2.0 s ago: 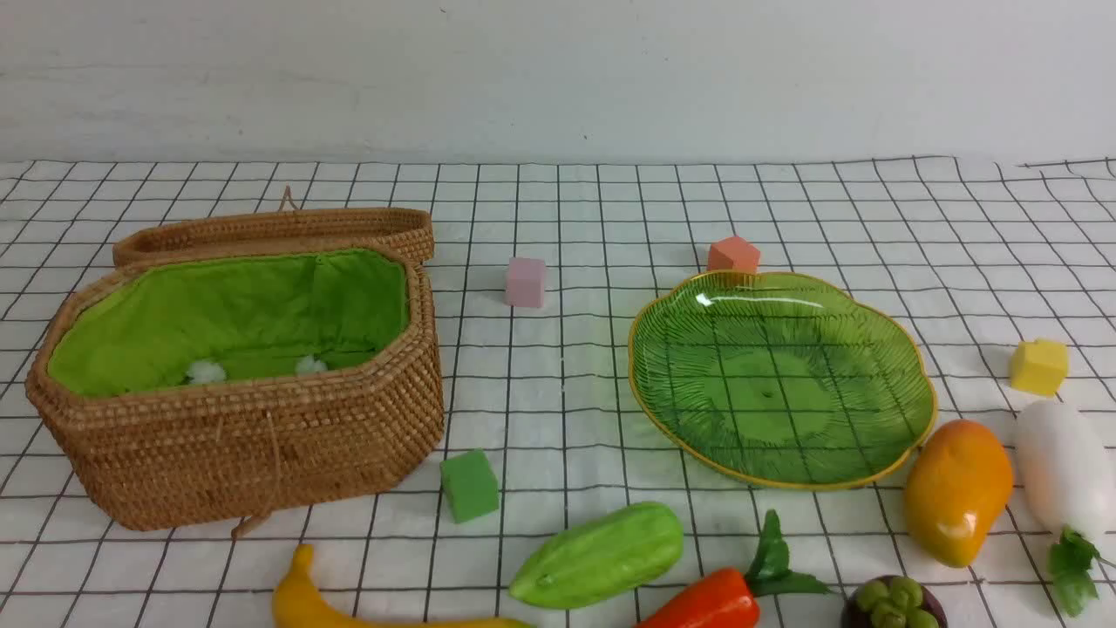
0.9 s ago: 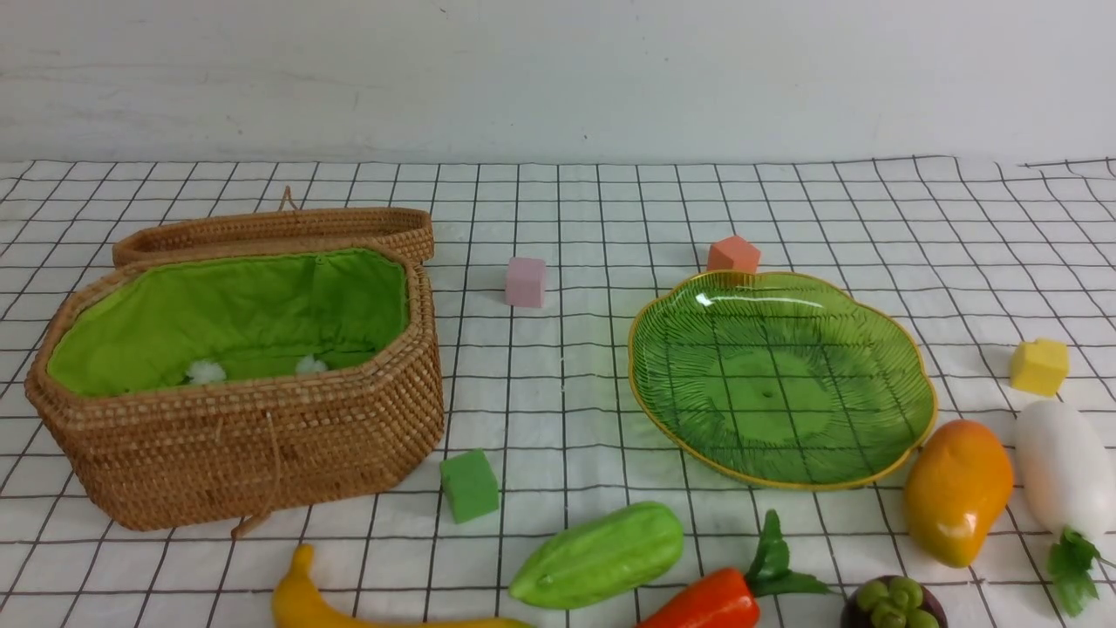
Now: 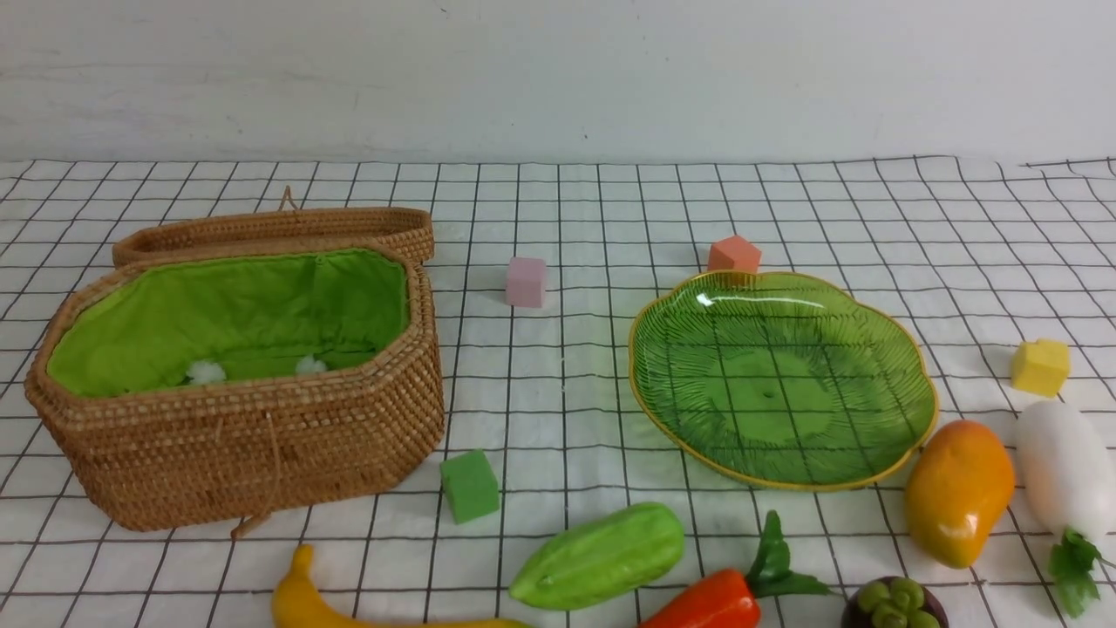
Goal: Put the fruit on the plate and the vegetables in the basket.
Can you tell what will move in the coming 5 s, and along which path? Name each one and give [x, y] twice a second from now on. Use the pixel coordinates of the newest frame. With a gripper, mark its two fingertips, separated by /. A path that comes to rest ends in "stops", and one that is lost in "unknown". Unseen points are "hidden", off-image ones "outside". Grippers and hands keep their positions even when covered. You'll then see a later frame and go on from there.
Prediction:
white radish with leaves: [1065, 483] [1065, 483] [1065, 483] [1065, 483] [1085, 497] [1025, 223] [562, 207] [245, 231] [230, 386] stops
robot's right gripper: outside outside outside [1063, 403]/outside [1050, 456]/outside [968, 146]/[1044, 156] [350, 104]/[421, 82] [204, 189]/[283, 137] [108, 105]/[180, 49] [464, 292]/[465, 291] [970, 331]/[1019, 335]

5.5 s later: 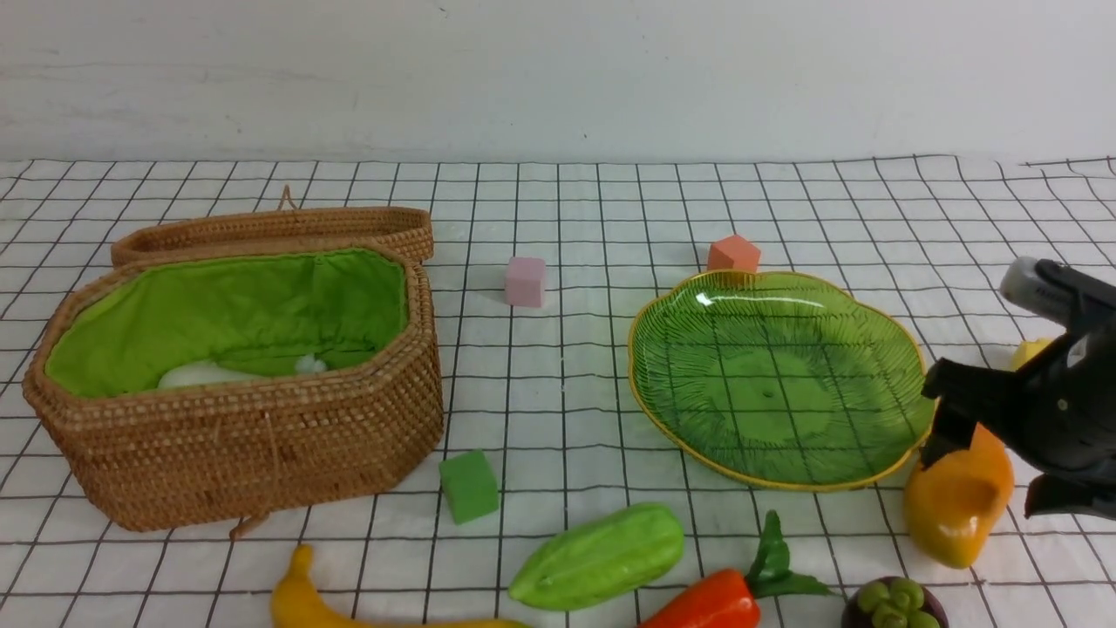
orange mango: [957, 492] [974, 497] [995, 502] [996, 495] [1001, 497] [984, 476] [917, 403] [856, 344] [832, 370] [804, 381] [767, 378]
purple mangosteen: [895, 616] [895, 616] [895, 616] [895, 616] [895, 616] [895, 616] [895, 616] [895, 616] [895, 616] [896, 564] [898, 453]
robot's right gripper: [927, 452]/[1027, 495] [949, 492]/[1021, 516] [1005, 502]/[1019, 506] [1009, 517]/[1063, 530] [959, 457]/[1065, 477] [965, 509]/[1052, 516] [900, 302]/[976, 314] [817, 360]/[882, 368] [852, 336]/[932, 342] [857, 602]/[946, 590] [840, 618]/[922, 607]

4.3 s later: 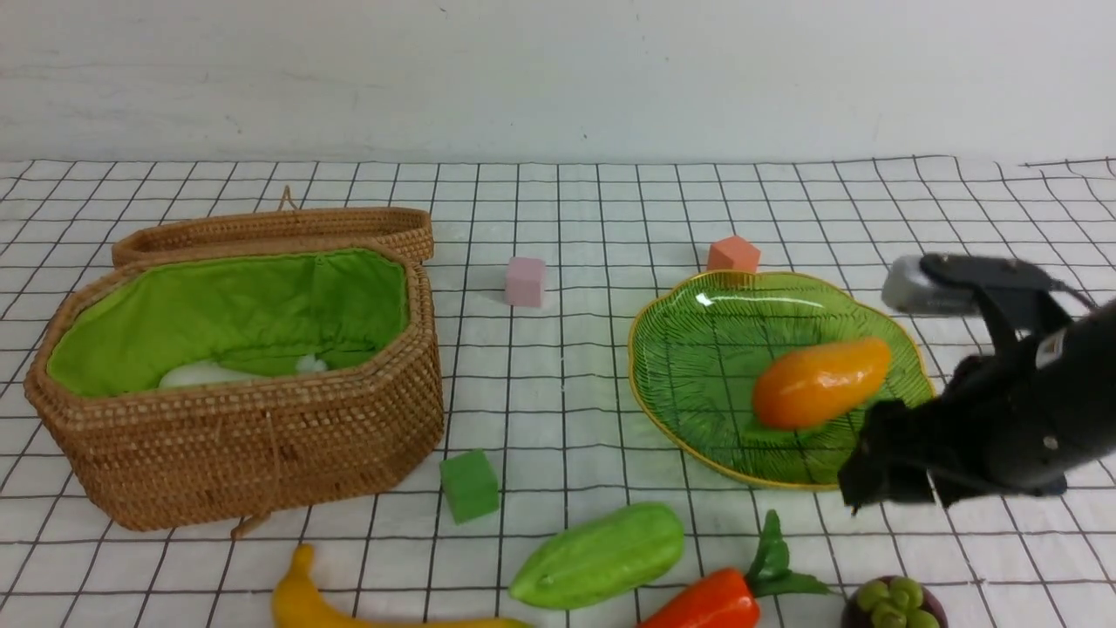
orange mango: [821, 382] [785, 380] [748, 377] [724, 385] [700, 391] stops
purple mangosteen: [895, 616] [897, 505] [899, 393] [828, 325] [797, 355] stops
green cucumber: [600, 555] [600, 555] [600, 555] [600, 555] [600, 555] [600, 555] [598, 554] [594, 500] [529, 449] [434, 414] [339, 378]
robot's right gripper: [846, 474]/[931, 470] outside/[922, 620] [854, 436]/[939, 436] [764, 338]/[831, 346] [772, 328]/[852, 336] [686, 379]/[731, 342] [618, 591]/[597, 516] [626, 610]/[617, 552] [292, 245]/[323, 192] [257, 282]/[300, 243] [270, 290]/[319, 222]

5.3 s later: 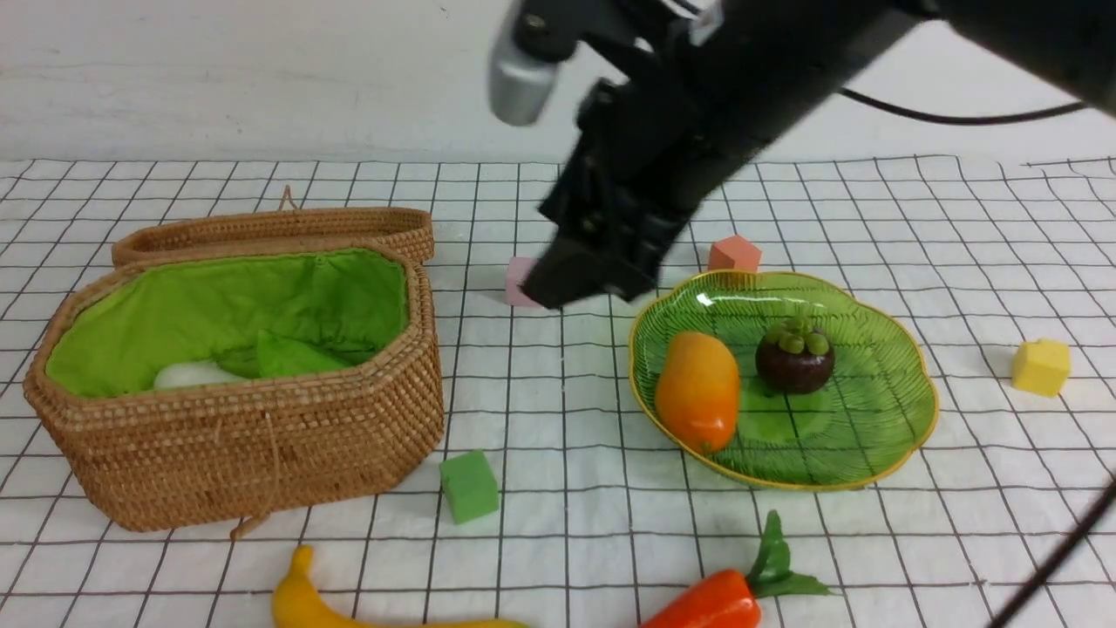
orange carrot with leaves: [704, 609] [579, 478] [453, 347] [366, 299] [313, 323] [260, 348] [249, 352] stops
robot's right gripper: [537, 300]/[555, 229] outside/[711, 571] [688, 584]/[678, 523] [198, 142]/[248, 104] [199, 238]/[271, 186] [478, 228]/[484, 195] outside outside outside outside outside

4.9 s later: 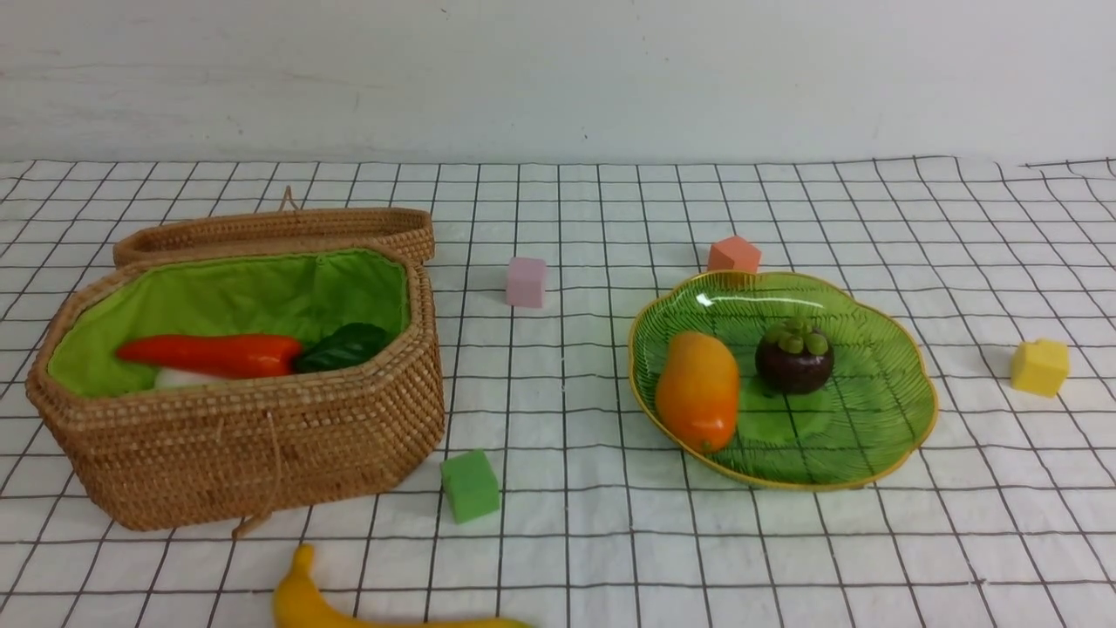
orange mango: [697, 391] [697, 391] [697, 391] [697, 391] [697, 391] [697, 391] [697, 391] [696, 388] [691, 377] [685, 369] [684, 365]
yellow banana: [384, 623] [384, 623] [384, 623] [384, 623] [384, 623] [379, 624] [428, 583] [700, 399] [846, 369] [823, 401] [815, 427]
robot's left gripper: outside outside outside outside [287, 483]/[322, 496] [408, 604]/outside outside [767, 330]/[800, 353] [865, 351]/[907, 361] [827, 345]/[917, 362] [708, 171]/[750, 180]

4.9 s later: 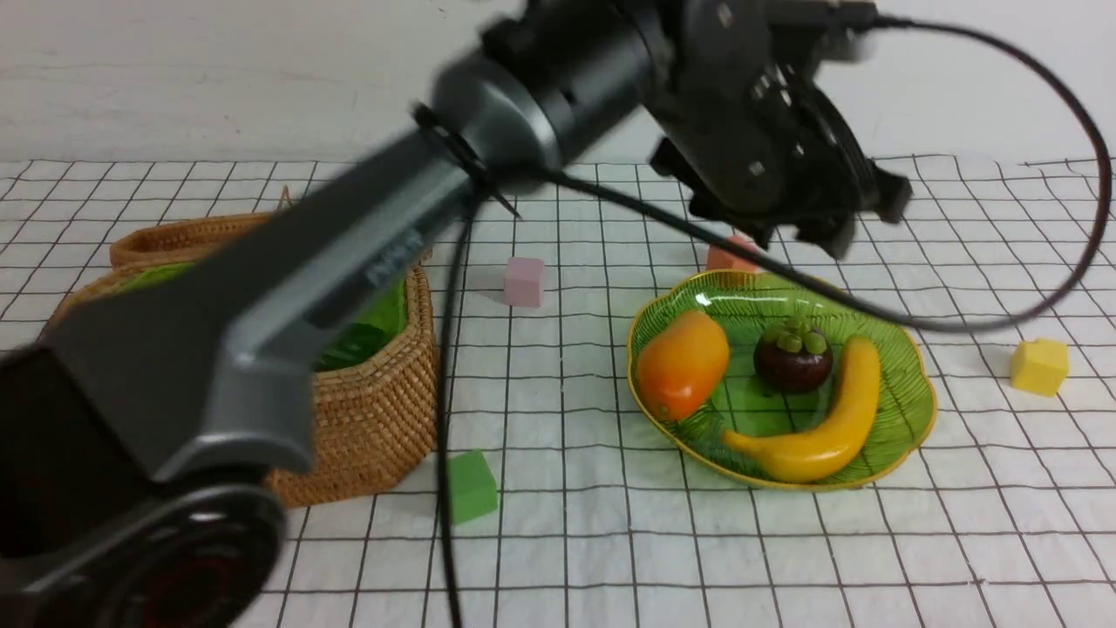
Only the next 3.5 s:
robot's left gripper: [771, 222]/[838, 238] [368, 236]/[368, 236] outside outside [152, 544]/[152, 544] outside outside outside

